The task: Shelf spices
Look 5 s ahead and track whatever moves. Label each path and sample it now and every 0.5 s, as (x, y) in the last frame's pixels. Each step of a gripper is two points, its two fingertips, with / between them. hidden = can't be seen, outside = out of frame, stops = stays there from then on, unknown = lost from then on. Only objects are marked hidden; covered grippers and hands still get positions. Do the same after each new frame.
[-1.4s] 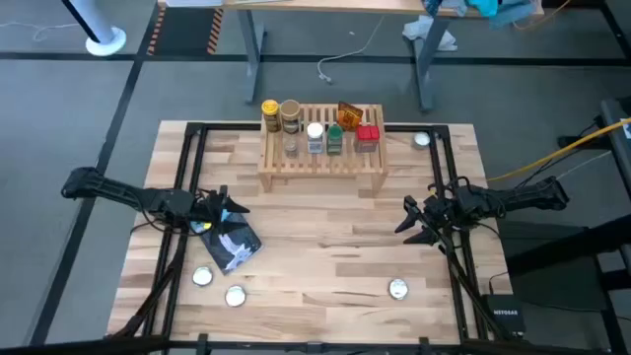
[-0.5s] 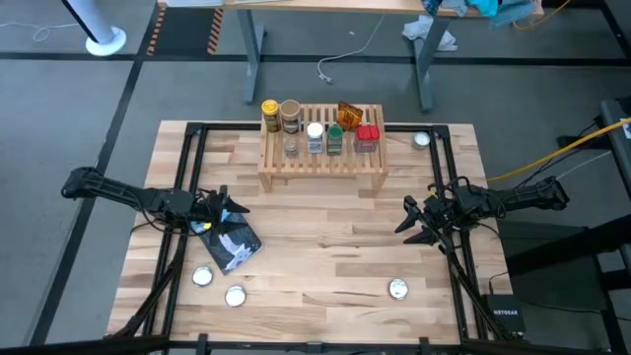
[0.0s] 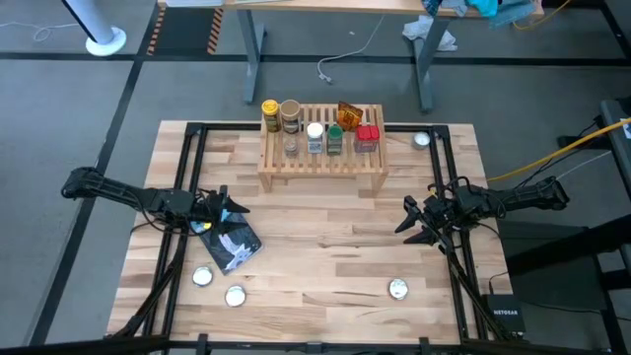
robot's left gripper: (250, 213)/(249, 226) (250, 213)/(249, 226) (250, 213)/(249, 226) (250, 213)/(249, 226) (250, 213)/(249, 225) (248, 194)/(251, 206) (238, 161)/(244, 174) (234, 137)/(243, 148) (237, 110)/(248, 119) (224, 116)/(235, 126) (200, 130)/(209, 142)

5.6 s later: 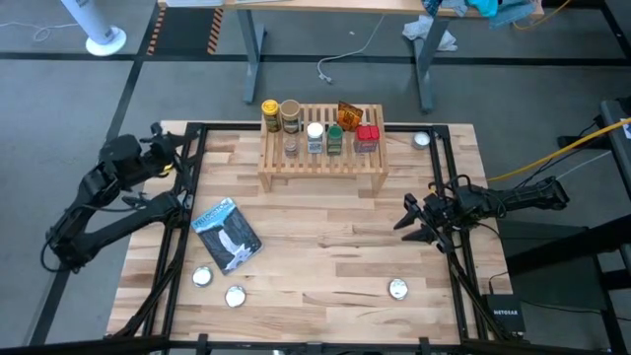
robot's left gripper: (202, 138)/(210, 150) (229, 139)/(235, 151) (240, 125)/(246, 136) (249, 120)/(255, 131) (250, 112)/(257, 123) (249, 112)/(254, 123) (250, 112)/(256, 126) (254, 110)/(260, 128) (263, 109)/(267, 127) (268, 108)/(271, 126) (269, 107)/(272, 124)

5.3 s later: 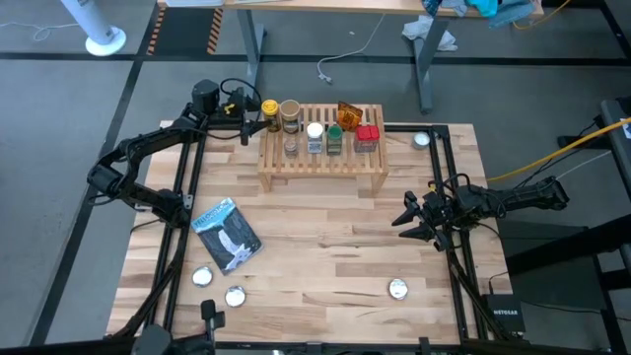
yellow-lidded spice jar: (271, 115) (272, 115) (274, 115) (274, 115) (274, 115) (274, 116) (274, 117) (273, 118) (268, 116) (260, 120) (249, 139)
robot's left gripper: (270, 109)/(272, 123) (270, 111)/(271, 121) (270, 112)/(272, 121) (270, 108)/(272, 123) (276, 107)/(277, 124) (278, 108)/(278, 126) (280, 112)/(280, 128) (280, 113)/(280, 125) (278, 109)/(278, 121) (263, 112)/(264, 126) (251, 133)/(255, 147)

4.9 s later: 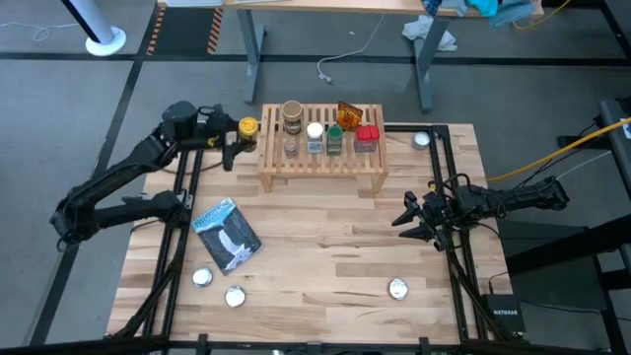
yellow-lidded spice jar: (248, 134) (249, 158) (254, 178) (258, 199) (272, 205) (286, 210) (301, 215) (323, 214) (337, 215) stops
robot's left gripper: (252, 128)/(255, 142) (252, 151)/(257, 164) (258, 174)/(263, 187) (262, 192)/(267, 205) (274, 202)/(280, 214) (284, 207)/(290, 218) (305, 207)/(310, 219) (331, 207)/(335, 219) (344, 208)/(348, 221) (343, 209)/(347, 223) (343, 211)/(347, 226)

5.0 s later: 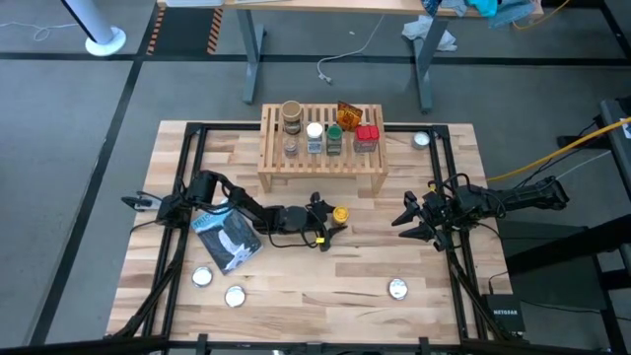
robot's left gripper: (343, 211)/(347, 226) (344, 209)/(348, 229) (346, 206)/(350, 229) (347, 205)/(350, 230) (344, 193)/(347, 221) (321, 180)/(323, 211) (287, 182)/(286, 216) (261, 181)/(259, 215) (254, 179)/(258, 209) (250, 164)/(258, 192) (248, 156)/(259, 182)
robot's right gripper: (398, 235)/(392, 226) (398, 235)/(392, 226) (398, 235)/(392, 226) (398, 235)/(392, 226) (398, 235)/(392, 226) (398, 236)/(392, 226) (395, 215)/(391, 205) (406, 203)/(400, 193) (412, 221)/(404, 211) (394, 200)/(392, 190) (395, 208)/(392, 198)

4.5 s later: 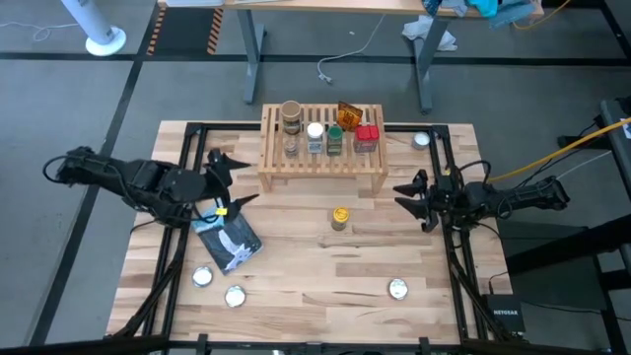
robot's right gripper: (394, 200)/(392, 190) (395, 208)/(392, 198) (393, 204)/(392, 193) (387, 184)/(391, 173) (374, 160)/(380, 149) (375, 163)/(381, 152) (392, 149)/(399, 139) (390, 150)/(396, 140) (386, 149)/(390, 138) (381, 151)/(388, 132) (379, 152)/(384, 131)

